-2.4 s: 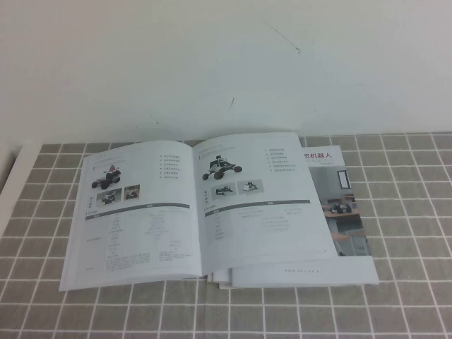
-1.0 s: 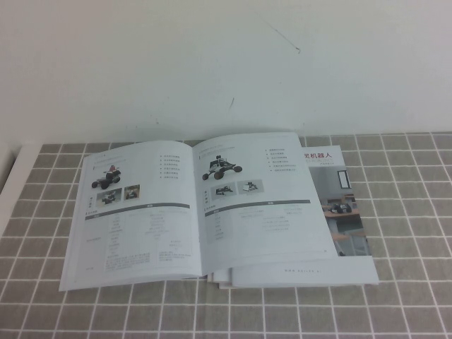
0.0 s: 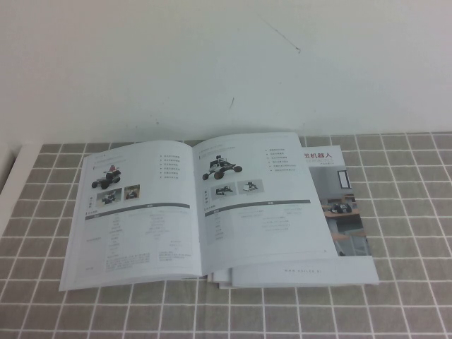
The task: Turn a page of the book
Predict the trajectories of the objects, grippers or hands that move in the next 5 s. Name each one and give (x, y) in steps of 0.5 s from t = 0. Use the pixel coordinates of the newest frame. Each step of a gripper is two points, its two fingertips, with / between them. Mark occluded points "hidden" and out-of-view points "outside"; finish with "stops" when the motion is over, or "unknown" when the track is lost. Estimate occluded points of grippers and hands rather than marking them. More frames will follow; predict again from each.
robot's left gripper: outside outside outside outside (57, 227)/(58, 227) (99, 239)/(99, 239) (116, 234)/(116, 234) (147, 242)/(147, 242) (142, 272)/(142, 272) stops
robot's right gripper: outside outside outside outside outside (408, 207)/(408, 207) (339, 208)/(357, 202) (319, 223)/(336, 218) (314, 231)/(332, 226) (309, 235)/(326, 231) (299, 231)/(316, 228)

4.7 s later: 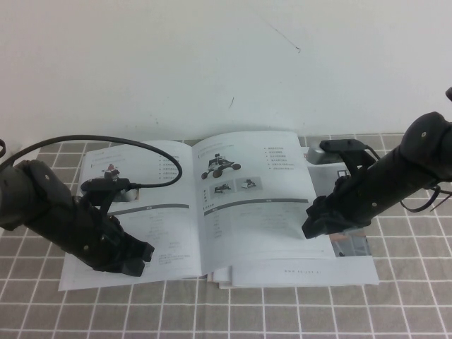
robot's right gripper: (303, 233)/(320, 230) (303, 231)/(320, 228) (310, 232)/(328, 229) (292, 225)/(308, 223) (309, 229)/(326, 224) (309, 233)/(326, 228) (293, 228)/(310, 226) (269, 213)/(284, 213) (290, 198)/(307, 194) (307, 219)/(329, 215) (300, 223)/(321, 220)

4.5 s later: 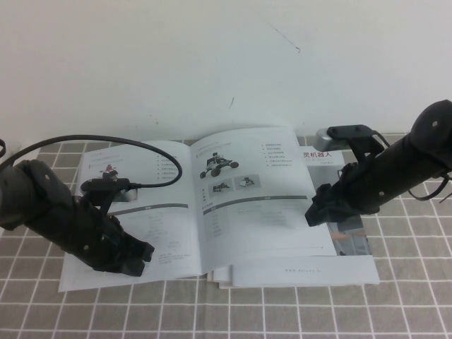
printed book page: (256, 196) (255, 196) (255, 196) (255, 195) (255, 195) (254, 194) (253, 193) (245, 178) (227, 164) (209, 161) (192, 161)
robot's right gripper: (307, 219)/(329, 215) (300, 223)/(321, 220) (298, 226)/(318, 224) (287, 204)/(307, 203) (302, 213)/(322, 208) (302, 224)/(323, 220) (297, 224)/(318, 221) (280, 194)/(299, 193) (249, 165)/(263, 166) (199, 170)/(213, 169) (178, 184)/(190, 180)

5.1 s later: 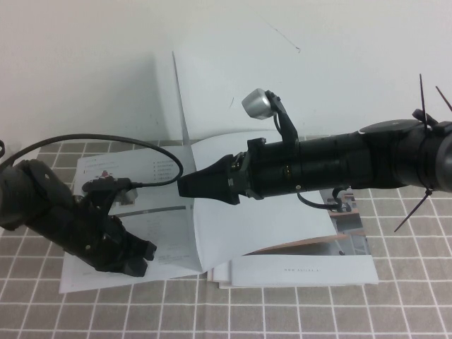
printed book page: (189, 161) (170, 179) (151, 197) (132, 215) stops
robot's left gripper: (145, 271)/(145, 271) (149, 169)/(149, 169) (124, 49)/(124, 49) (127, 211)/(127, 211) (131, 243)/(131, 243) (126, 206)/(126, 206) (14, 166)/(14, 167) outside outside outside outside
robot's right gripper: (177, 185)/(190, 181) (168, 194)/(180, 187) (193, 199)/(205, 190) (250, 211)/(250, 211) (301, 238)/(301, 238) (326, 150)/(326, 150) outside outside outside outside outside

